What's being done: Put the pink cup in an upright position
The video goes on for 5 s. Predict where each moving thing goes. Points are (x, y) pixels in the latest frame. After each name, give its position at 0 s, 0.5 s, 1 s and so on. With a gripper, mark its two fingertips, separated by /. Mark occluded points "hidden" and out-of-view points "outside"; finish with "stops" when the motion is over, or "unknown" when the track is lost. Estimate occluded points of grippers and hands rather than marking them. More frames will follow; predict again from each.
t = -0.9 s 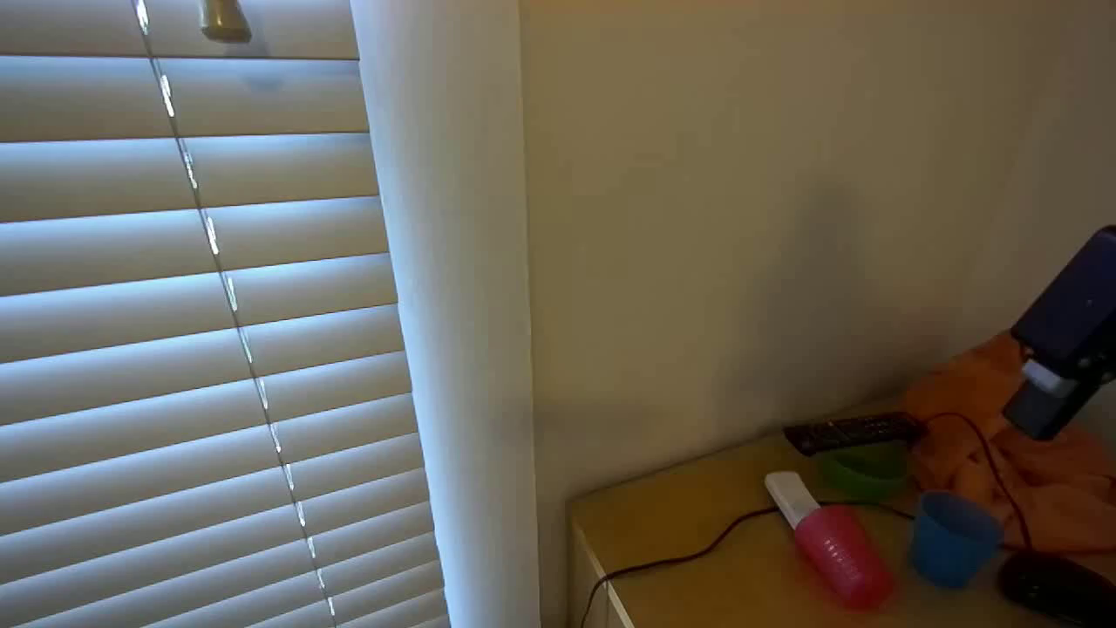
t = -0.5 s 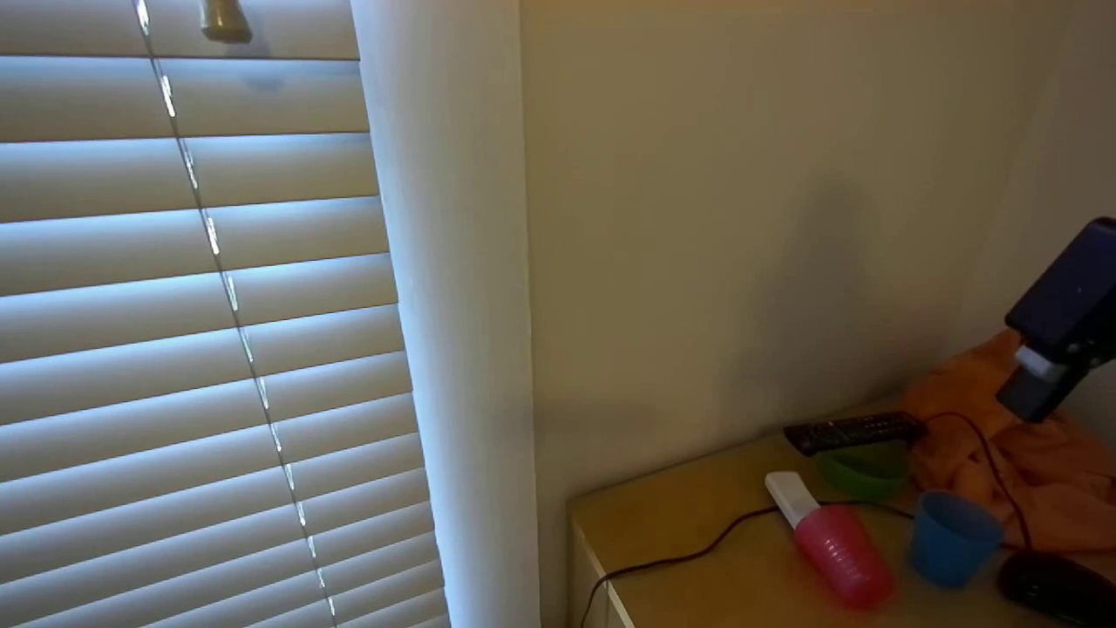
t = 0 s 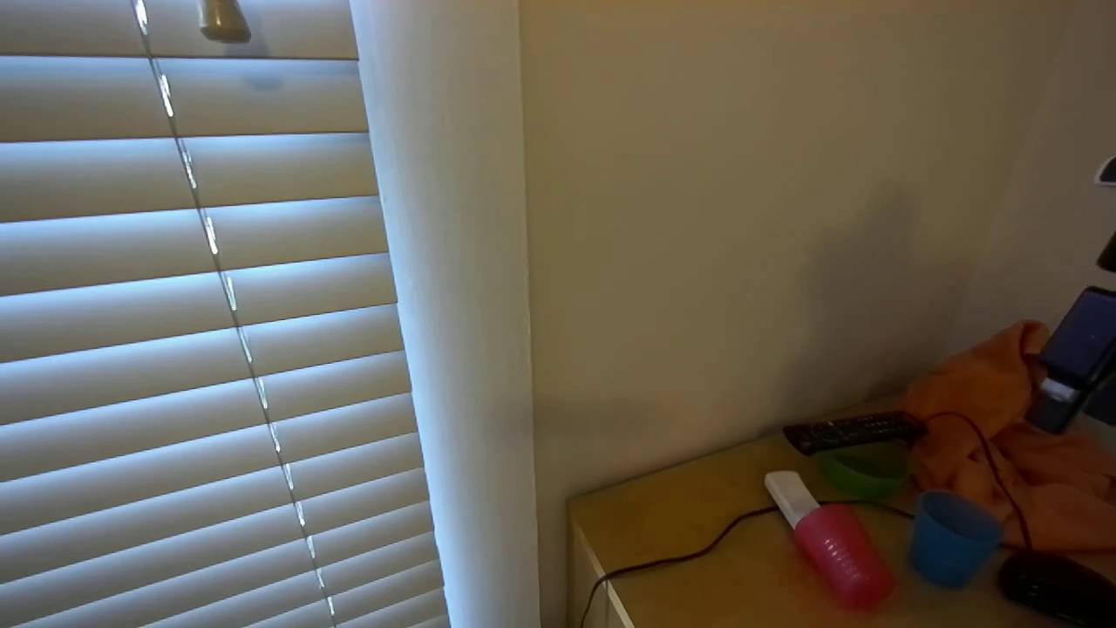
pink cup: (844, 556) (844, 556) (844, 556) (844, 556) (844, 556) (844, 556) (844, 556) (874, 578) (876, 571) (870, 554) (865, 537)
blue cup: (954, 539) (954, 539) (954, 539) (955, 540) (958, 546) (962, 551) (967, 561) stops
gripper: (1101, 422)/(1047, 431) (1019, 431)/(982, 444) (945, 453)/(939, 476) (872, 498)/(881, 518) (839, 476)/(852, 503) (807, 491)/(824, 514) (821, 519)/(839, 526) (852, 550)/(855, 552) (874, 555)/(876, 555) (878, 530)/(882, 529) (888, 557)/(893, 559)

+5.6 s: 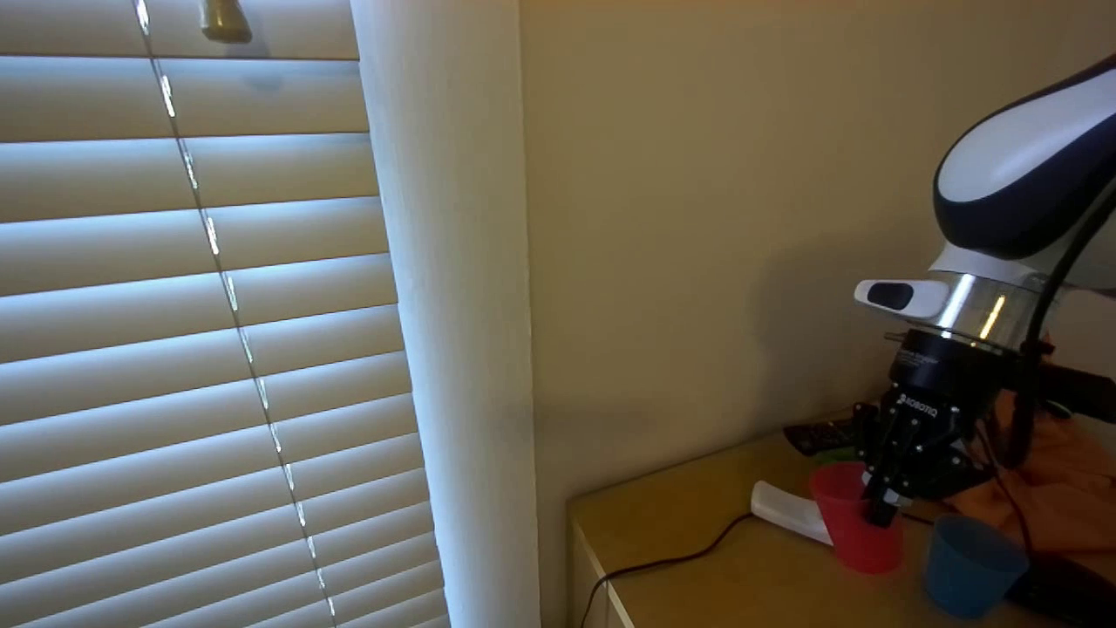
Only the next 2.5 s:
pink cup: (860, 516) (815, 503) (778, 492) (799, 511) (822, 549) (827, 555)
gripper: (871, 520)/(876, 524) (848, 497)/(851, 501) (780, 507)/(783, 512) (812, 521)/(815, 526) (829, 561)/(833, 568) (818, 525)/(845, 575)

